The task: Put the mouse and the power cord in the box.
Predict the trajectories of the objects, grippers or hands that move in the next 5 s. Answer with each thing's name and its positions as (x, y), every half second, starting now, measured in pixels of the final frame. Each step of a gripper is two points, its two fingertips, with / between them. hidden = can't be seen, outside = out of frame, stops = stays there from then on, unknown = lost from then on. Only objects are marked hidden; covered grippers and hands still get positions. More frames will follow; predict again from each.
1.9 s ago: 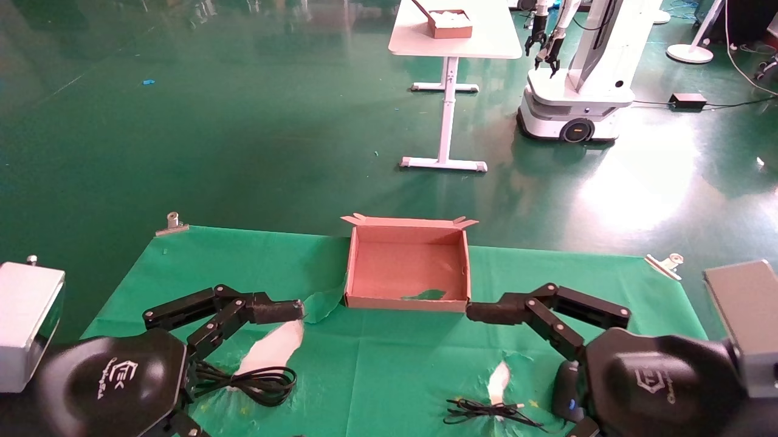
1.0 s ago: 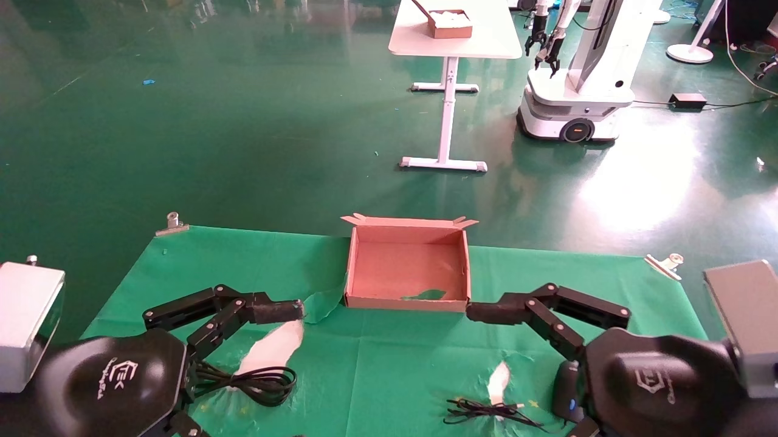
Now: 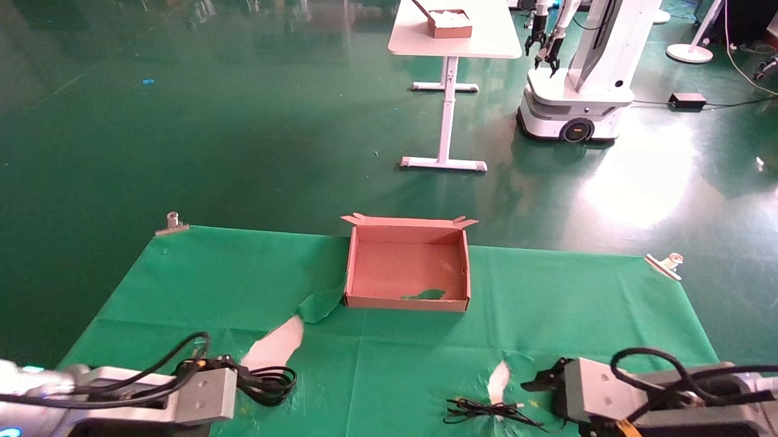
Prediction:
bundled black power cord: (233, 384) (233, 384) (233, 382) (233, 380) (233, 379) (234, 376) (235, 368) (236, 361) (261, 345) (324, 308) (387, 272)
black wired mouse: (566, 393) (566, 393) (566, 393) (566, 393) (566, 393) (566, 393) (566, 393) (566, 393) (579, 378) (609, 340) (639, 303)
robot's left gripper: outside/(254, 391) (238, 412)/(243, 360) (238, 385)/(242, 338) (239, 382)/(243, 335) (239, 382)/(243, 335) (240, 379)/(243, 337) (243, 372)/(245, 345) (244, 363)/(245, 353) (250, 330)/(251, 324) (359, 254)/(359, 248) (400, 266)/(400, 261)
robot's right gripper: outside/(527, 388) outside/(530, 381) outside/(538, 384) (516, 430)/(514, 373) (499, 422)/(498, 371) (497, 418)/(497, 372) (495, 411)/(495, 382) (494, 402)/(494, 392) (491, 361)/(491, 357) (544, 257)/(545, 254) (614, 209)/(616, 206)

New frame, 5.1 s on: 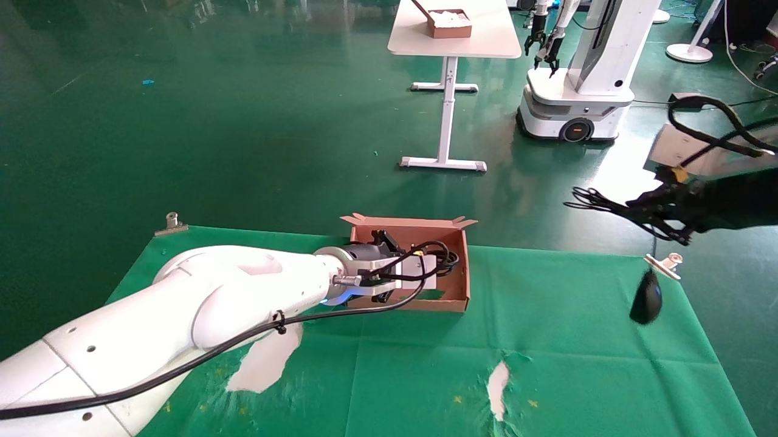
bundled black power cord: (400, 265) (405, 290) stops
black wired mouse: (646, 295) (586, 254) (540, 277) (422, 252) (413, 268) stops
robot's left gripper: (400, 268)/(400, 262) (400, 268)/(401, 258) (310, 227)/(305, 203) (227, 216)/(213, 178) (226, 218)/(210, 176) (225, 218)/(210, 176) (226, 218)/(210, 177) (226, 218)/(211, 177) (231, 228)/(215, 187) (275, 290)/(256, 252) (320, 330)/(298, 291)
robot's right gripper: (619, 207)/(620, 204) (604, 191)/(606, 187) (531, 182)/(532, 179) (417, 187)/(417, 184) (406, 225)/(406, 222) (410, 229)/(412, 224) (407, 235)/(411, 217) (398, 264)/(411, 229) (398, 286)/(419, 242) (416, 308)/(439, 254) (455, 373)/(468, 289)

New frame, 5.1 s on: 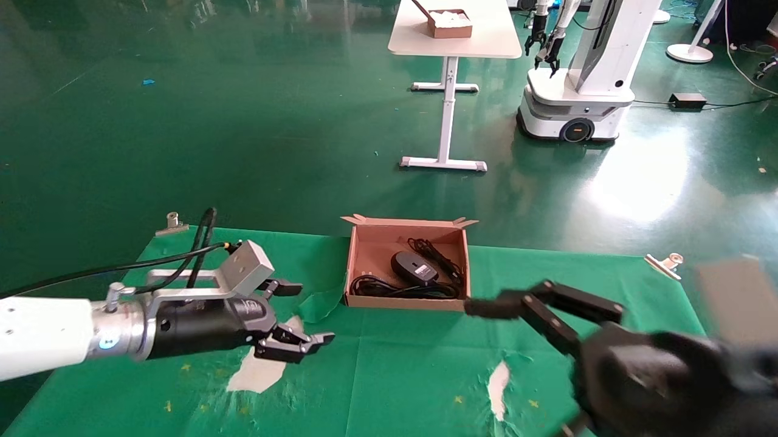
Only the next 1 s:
robot's left gripper: (326, 335)/(305, 294) (335, 359)/(318, 301) (298, 426)/(295, 323)
robot's right gripper: (463, 390)/(473, 298) (474, 418)/(481, 313) (475, 419)/(481, 314)

